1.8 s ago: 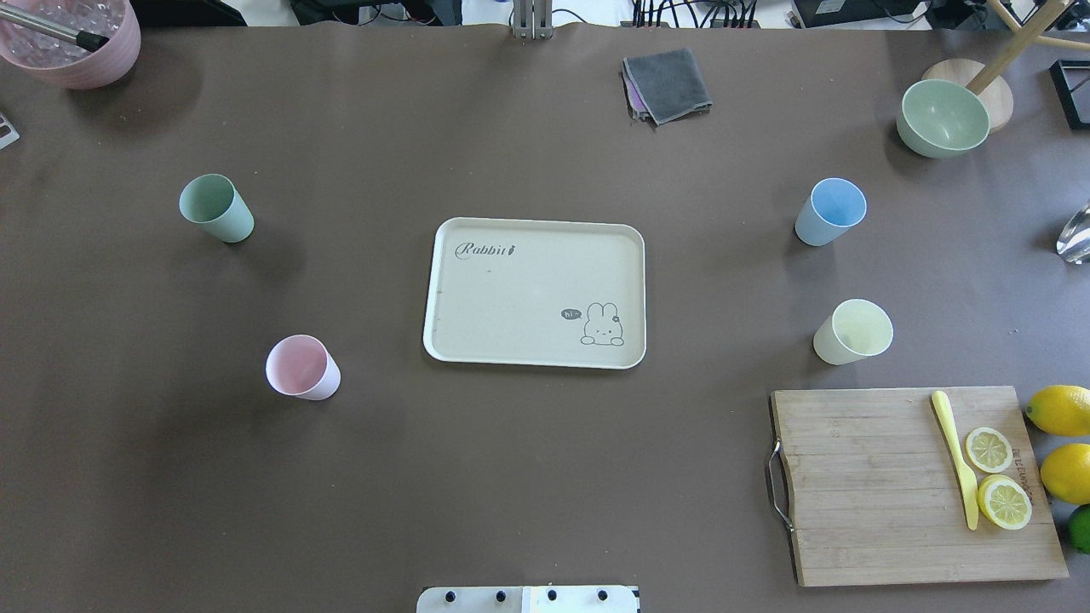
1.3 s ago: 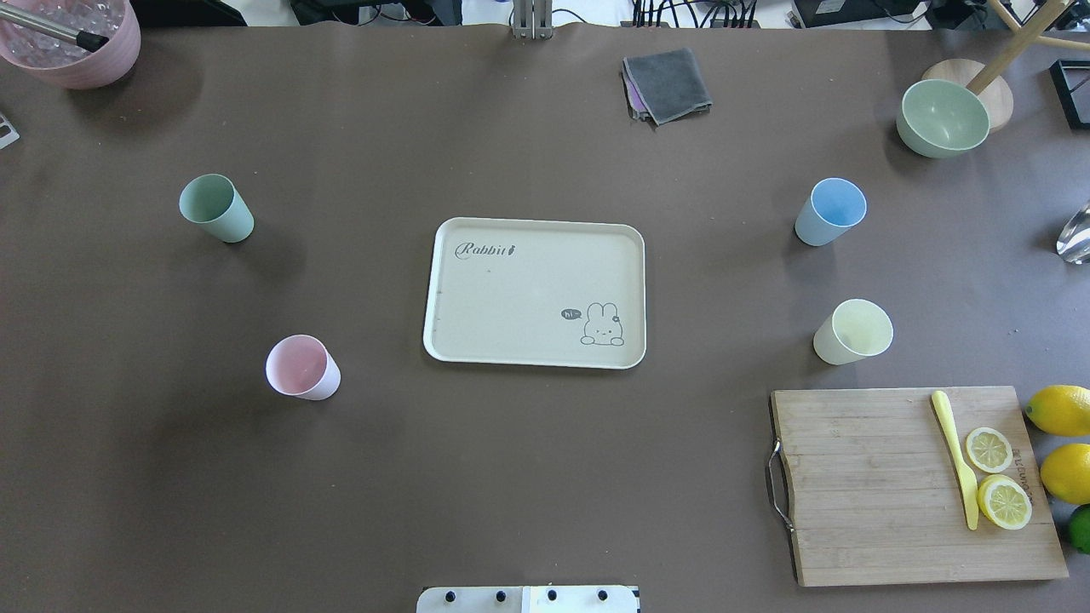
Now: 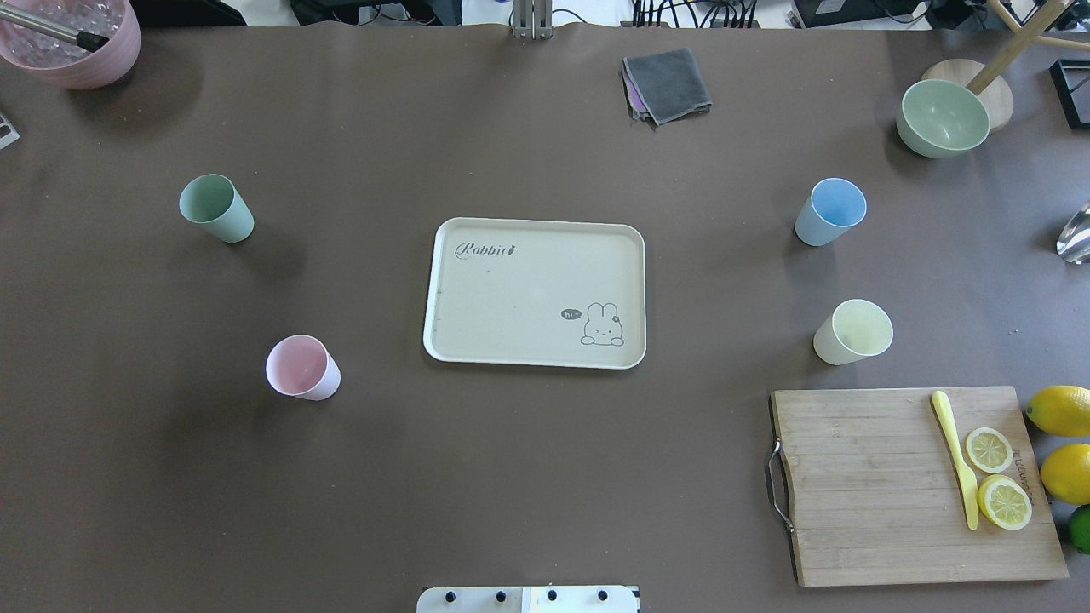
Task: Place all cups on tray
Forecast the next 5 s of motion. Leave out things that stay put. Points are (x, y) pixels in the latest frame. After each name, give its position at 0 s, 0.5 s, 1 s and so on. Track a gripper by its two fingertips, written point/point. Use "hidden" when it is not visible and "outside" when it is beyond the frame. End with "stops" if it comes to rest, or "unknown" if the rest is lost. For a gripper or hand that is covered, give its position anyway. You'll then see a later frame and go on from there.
pink cup: (303, 368) (303, 368) (303, 368) (303, 368) (303, 368) (303, 368) (303, 368) (303, 368) (304, 366) (314, 354) (355, 325)
robot's left gripper: outside outside outside/(10, 145) (72, 141)/(130, 138) (211, 221)/(271, 216) (240, 279)/(299, 278) (254, 314)/(304, 317) (254, 334)/(300, 338) (266, 357)/(295, 360) (284, 352)/(286, 353) (334, 314)/(336, 314)
robot's right gripper: outside outside outside outside (1043, 227)/outside (990, 245)/(1052, 248) (958, 249)/(1019, 253) (955, 247)/(1017, 252) (955, 247)/(1016, 251) (946, 250)/(1008, 254) (912, 272)/(974, 273)

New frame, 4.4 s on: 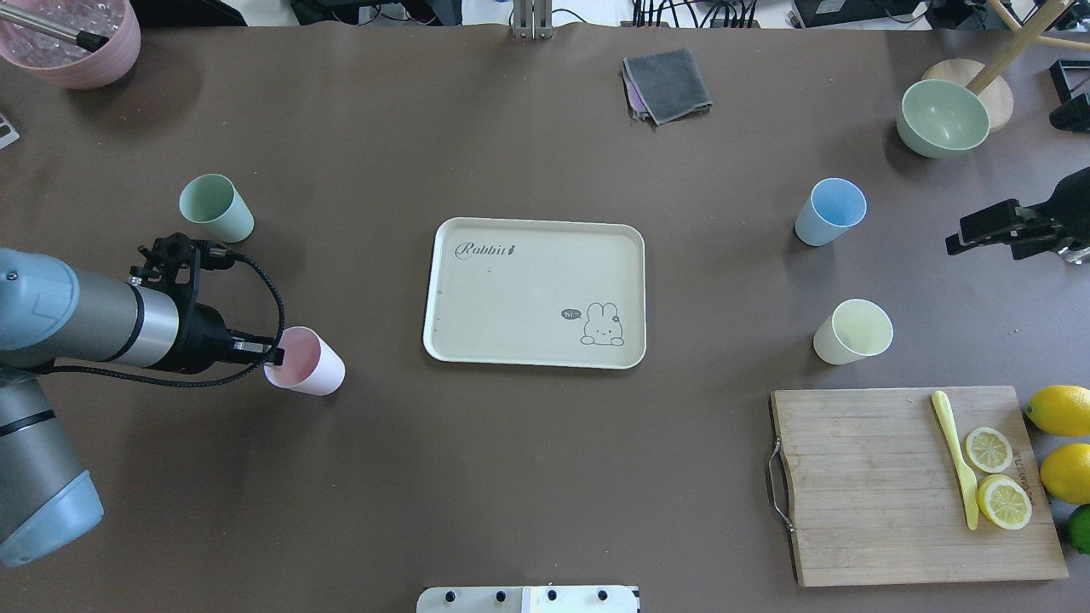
pink cup: (305, 361) (343, 333) (390, 303) (410, 300) (429, 296) (447, 297) (460, 306) stops
pale yellow cup: (853, 332) (853, 332) (853, 332) (848, 329) (844, 327) (831, 310) (801, 277) (743, 255) (642, 255) (610, 275) (594, 299)
robot's left gripper: (280, 355)/(282, 356) (317, 325)/(319, 325) (363, 300)/(365, 300) (371, 294)/(373, 294) (385, 290)/(386, 290) (422, 293)/(423, 293) (434, 299)/(436, 299) (419, 302)/(462, 304) (369, 252)/(432, 252) (248, 169)/(310, 175) (138, 121)/(196, 135)
robot's right gripper: (950, 248)/(1011, 252) (925, 265)/(987, 266) (876, 305)/(938, 305) (854, 332)/(912, 331) (869, 331)/(876, 331) (854, 315)/(856, 315) (823, 278)/(825, 278) (769, 258)/(771, 258) (659, 265)/(661, 265) (621, 289)/(623, 289) (614, 303)/(617, 304)

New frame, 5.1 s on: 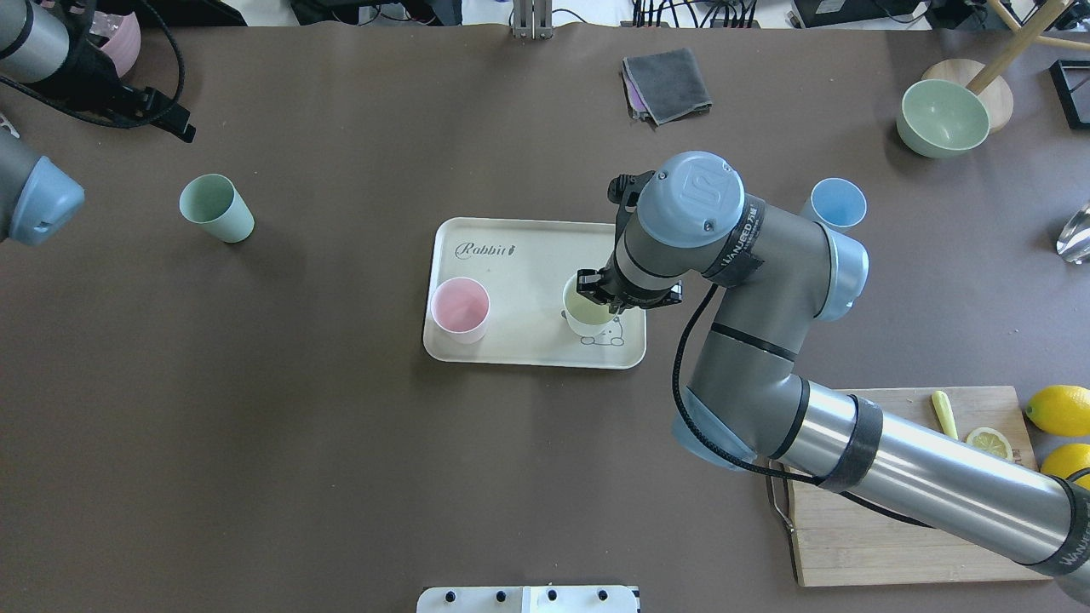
green cup: (216, 208) (216, 208) (216, 208) (216, 208) (218, 207) (250, 194) (343, 150) (399, 150) (404, 149) (405, 148) (418, 167)
blue cup: (831, 211) (831, 211) hidden hidden (831, 211) (831, 211) (831, 211) (831, 211) (836, 210) (818, 205) (772, 195)
robot's left gripper: (133, 122)/(191, 136) (124, 130)/(179, 144) (123, 148)/(177, 161) (156, 176)/(206, 185) (192, 198)/(214, 202) (230, 189)/(232, 189) (324, 149)/(326, 149) (378, 149)/(380, 149) (383, 147)/(385, 147) (381, 147)/(383, 147) (392, 160)/(394, 160)
robot's right gripper: (614, 305)/(616, 305) (614, 308)/(618, 308) (595, 274)/(649, 282) (612, 237)/(680, 252) (656, 198)/(724, 216) (745, 181)/(812, 190) (815, 172)/(879, 172) (844, 191)/(904, 189) (855, 219)/(911, 218) (830, 220)/(836, 219) (798, 189)/(800, 189)

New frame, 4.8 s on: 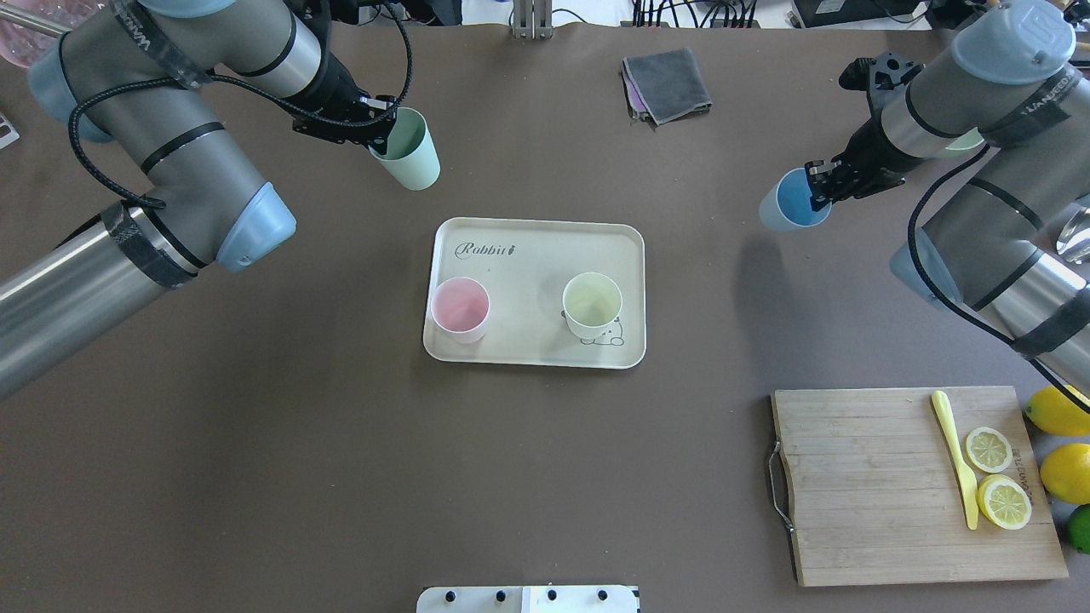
green cup: (404, 148) (438, 196) (472, 242) stops
blue cup: (795, 199) (738, 189) (682, 179) (633, 205) (601, 233) stops
robot's left gripper: (382, 148)/(383, 148) (422, 198)/(424, 198) (446, 236)/(449, 236) (438, 240)/(474, 239) (387, 180)/(449, 176) (320, 135)/(384, 129) (258, 120)/(322, 120) (139, 125)/(202, 134) (37, 145)/(102, 160) outside outside
robot's right gripper: (814, 205)/(817, 205) (760, 172)/(763, 172) (703, 187)/(705, 188) (654, 211)/(657, 211) (617, 242)/(619, 242) (614, 244)/(622, 245) (612, 181)/(671, 193) (754, 160)/(819, 171) (945, 188)/(1010, 185) (1020, 171)/outside outside

